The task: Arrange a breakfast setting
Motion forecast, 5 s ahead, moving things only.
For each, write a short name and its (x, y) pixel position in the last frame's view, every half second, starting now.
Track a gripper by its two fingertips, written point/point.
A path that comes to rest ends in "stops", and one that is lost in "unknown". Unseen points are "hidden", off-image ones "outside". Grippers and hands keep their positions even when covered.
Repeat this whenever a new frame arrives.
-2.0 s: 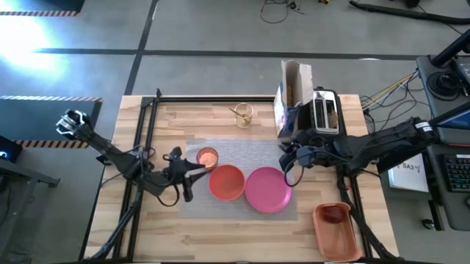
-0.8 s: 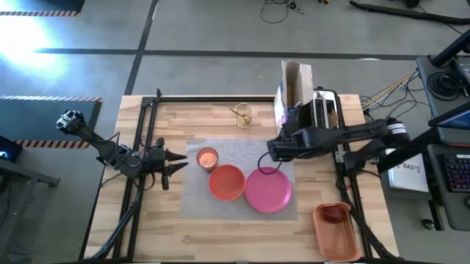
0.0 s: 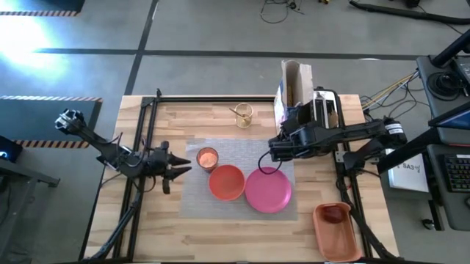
robot's right gripper: (284, 133)/(295, 128) (284, 135)/(297, 129) (283, 132)/(299, 126) (283, 125)/(299, 121) (280, 120)/(296, 116) (278, 117)/(295, 114) (281, 112)/(296, 109) (285, 111)/(292, 110) (287, 112)/(288, 112) (285, 113)/(285, 113) (282, 116)/(283, 115)

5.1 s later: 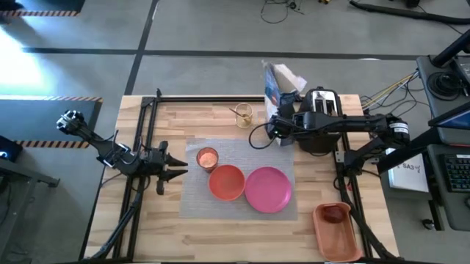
blue and white cereal box: (283, 107) (277, 123) (277, 158) (274, 185) (269, 199) (263, 213) (255, 209) (252, 210) (243, 210) (235, 207) (231, 210)
robot's left gripper: (188, 165)/(188, 170) (186, 162)/(185, 167) (179, 156)/(178, 160) (172, 148)/(171, 152) (168, 144)/(167, 149) (166, 138)/(166, 143) stops
robot's right gripper: (283, 117)/(284, 117) (280, 133)/(280, 132) (285, 164)/(285, 164) (297, 198)/(298, 198) (285, 214)/(286, 213) (272, 216)/(272, 216) (260, 207)/(260, 207) (258, 207)/(258, 207) (251, 204)/(251, 204) (242, 201)/(243, 201) (240, 203)/(240, 204)

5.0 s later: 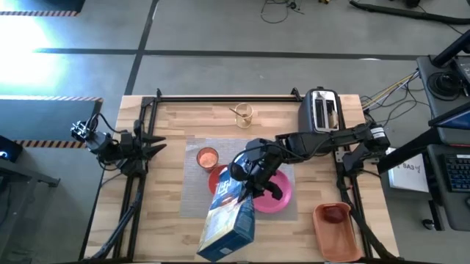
robot's right gripper: (240, 203)/(240, 204) (236, 197)/(237, 197) (236, 193)/(237, 193) (237, 195)/(238, 195) (236, 193)/(237, 194) (235, 193)/(236, 193) (236, 196)/(236, 196) (236, 196)/(236, 196) (236, 195)/(236, 196) (237, 195)/(238, 195) (236, 191)/(236, 191)

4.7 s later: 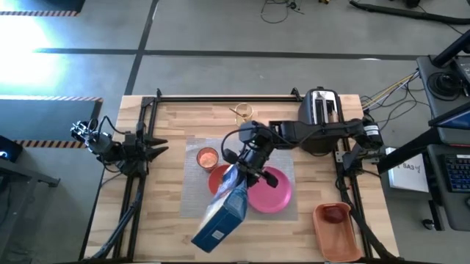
blue and white cereal box: (225, 205) (225, 202) (225, 201) (227, 201) (236, 202) (247, 202) (252, 193) (253, 177) (238, 163) (218, 144) (209, 139)
robot's left gripper: (168, 142)/(168, 147) (168, 142)/(168, 147) (168, 142)/(168, 147) (168, 142)/(169, 147) (168, 142)/(168, 147) (168, 142)/(168, 147) (168, 142)/(168, 147) (169, 146)/(168, 150) (174, 154)/(173, 163) (180, 148)/(181, 163) (184, 150)/(185, 165)
robot's right gripper: (236, 192)/(236, 192) (235, 189)/(235, 190) (235, 189)/(236, 189) (235, 189)/(236, 190) (244, 191)/(245, 191) (259, 201)/(260, 201) (266, 200)/(267, 200) (273, 189)/(274, 189) (262, 167)/(262, 167) (246, 148)/(246, 148) (234, 147)/(233, 147)

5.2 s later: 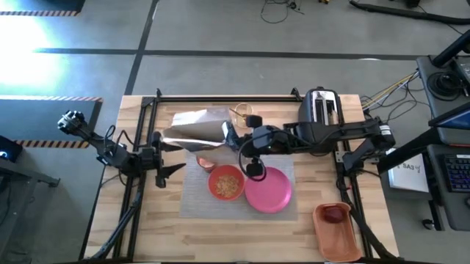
blue and white cereal box: (207, 139) (210, 138) (210, 138) (214, 139) (211, 138) (209, 148) (207, 150) (206, 152) (204, 152) (202, 150) (191, 123)
robot's left gripper: (184, 148)/(186, 163) (184, 147)/(186, 162) (183, 144)/(185, 160) (184, 149)/(185, 164) (185, 144)/(189, 163) (186, 149)/(187, 170) (191, 157)/(190, 179) (191, 154)/(192, 175) (192, 160)/(192, 164) (190, 157)/(190, 159) (184, 137)/(184, 139)
robot's right gripper: (234, 147)/(234, 146) (237, 144)/(237, 144) (238, 145)/(238, 145) (241, 146)/(241, 145) (240, 143)/(240, 142) (237, 152)/(237, 151) (235, 154)/(235, 154) (234, 154)/(234, 154) (234, 154)/(233, 154) (232, 153)/(232, 151) (240, 140)/(242, 129)

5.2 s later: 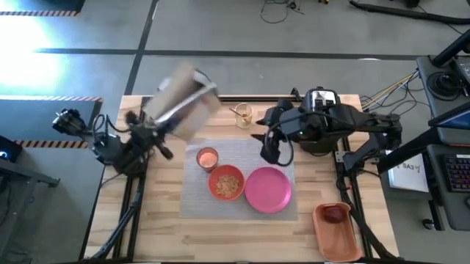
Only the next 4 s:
blue and white cereal box: (184, 106) (168, 103) (159, 110) (154, 107) stops
robot's left gripper: (173, 119)/(174, 121) (157, 113)/(159, 113) (153, 115)/(154, 115) (150, 115)/(151, 115) (150, 113)/(151, 113) (152, 114)/(159, 115) (154, 125)/(164, 130) (149, 126)/(158, 133) (145, 134)/(153, 140)
robot's right gripper: (252, 135)/(256, 124) (256, 138)/(261, 128) (256, 138)/(260, 129) (256, 138)/(260, 128) (255, 138)/(260, 128) (255, 138)/(261, 128) (257, 140)/(263, 131) (266, 142)/(272, 134) (267, 142)/(273, 134)

